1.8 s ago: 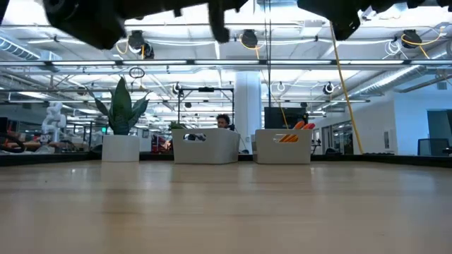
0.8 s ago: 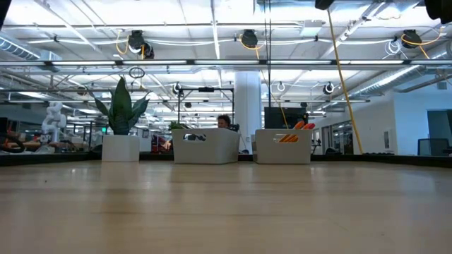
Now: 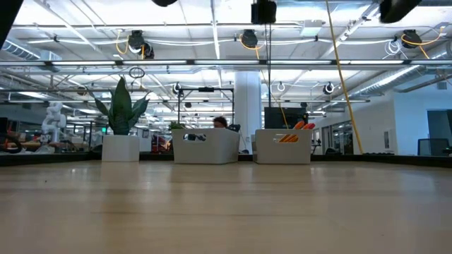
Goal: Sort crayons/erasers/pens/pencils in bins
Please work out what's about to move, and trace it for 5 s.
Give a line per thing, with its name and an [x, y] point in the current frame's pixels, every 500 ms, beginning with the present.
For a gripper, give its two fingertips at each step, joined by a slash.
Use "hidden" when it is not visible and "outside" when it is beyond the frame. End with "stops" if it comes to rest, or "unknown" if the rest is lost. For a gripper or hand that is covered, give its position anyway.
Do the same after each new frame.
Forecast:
robot's left gripper: outside outside outside outside outside outside outside outside outside [162, 3]/outside [89, 73]/[101, 66]

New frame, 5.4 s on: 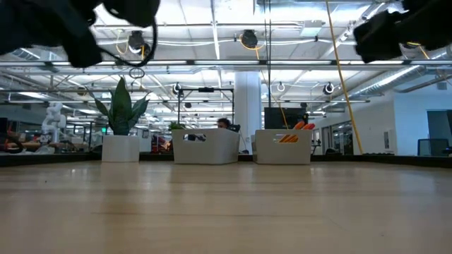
robot's left gripper: outside outside [25, 70]/[59, 67] [223, 80]/[237, 73] [228, 77]/[228, 77] [189, 67]/[189, 67] [123, 55]/[123, 54] [125, 72]/[125, 71] [107, 60]/[107, 60] stops
robot's right gripper: [401, 34]/[367, 49] [346, 63]/[319, 67] [320, 48]/[303, 54] [335, 66]/[328, 64] [347, 70]/[347, 70] [359, 47]/[359, 47] [349, 77]/[349, 77] stops

